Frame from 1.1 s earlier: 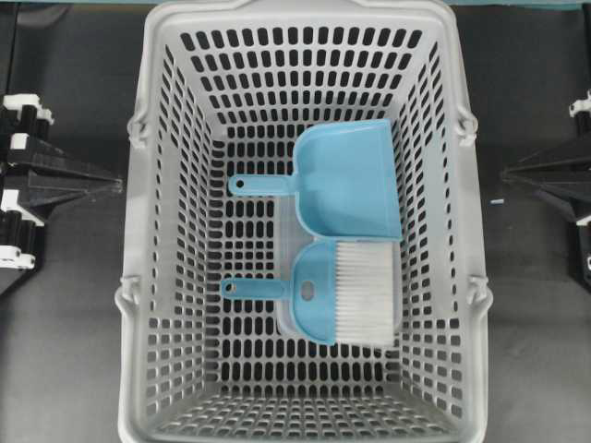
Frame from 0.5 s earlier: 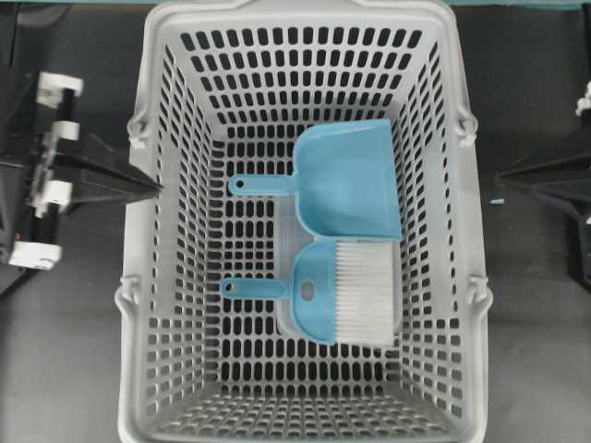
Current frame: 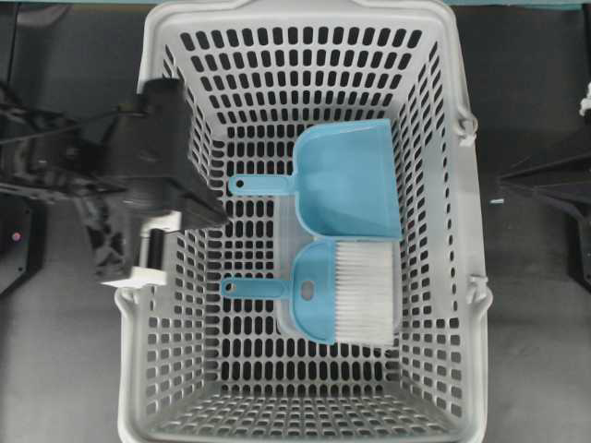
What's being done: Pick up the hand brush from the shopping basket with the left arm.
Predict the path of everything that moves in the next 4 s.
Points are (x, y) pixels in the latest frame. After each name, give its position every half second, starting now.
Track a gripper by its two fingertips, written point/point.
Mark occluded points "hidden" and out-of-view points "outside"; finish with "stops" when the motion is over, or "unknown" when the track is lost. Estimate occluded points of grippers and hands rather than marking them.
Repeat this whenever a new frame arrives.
blue hand brush: (327, 292) (327, 292) (327, 292) (327, 292) (327, 292) (332, 296) (337, 249) (340, 258) (347, 259)
robot's left gripper: (230, 218)/(230, 226) (252, 214)/(250, 287) (270, 247)/(267, 313) (264, 260)/(261, 323) (265, 277)/(263, 311) (266, 287)/(264, 310) (262, 246)/(260, 274) (270, 249)/(268, 277) (277, 250)/(275, 278)
robot's right gripper: (519, 202)/(517, 181) (521, 229)/(517, 154) (522, 228)/(518, 153) (525, 228)/(521, 154) (523, 231)/(518, 158) (526, 233)/(522, 160) (537, 232)/(532, 160) stops

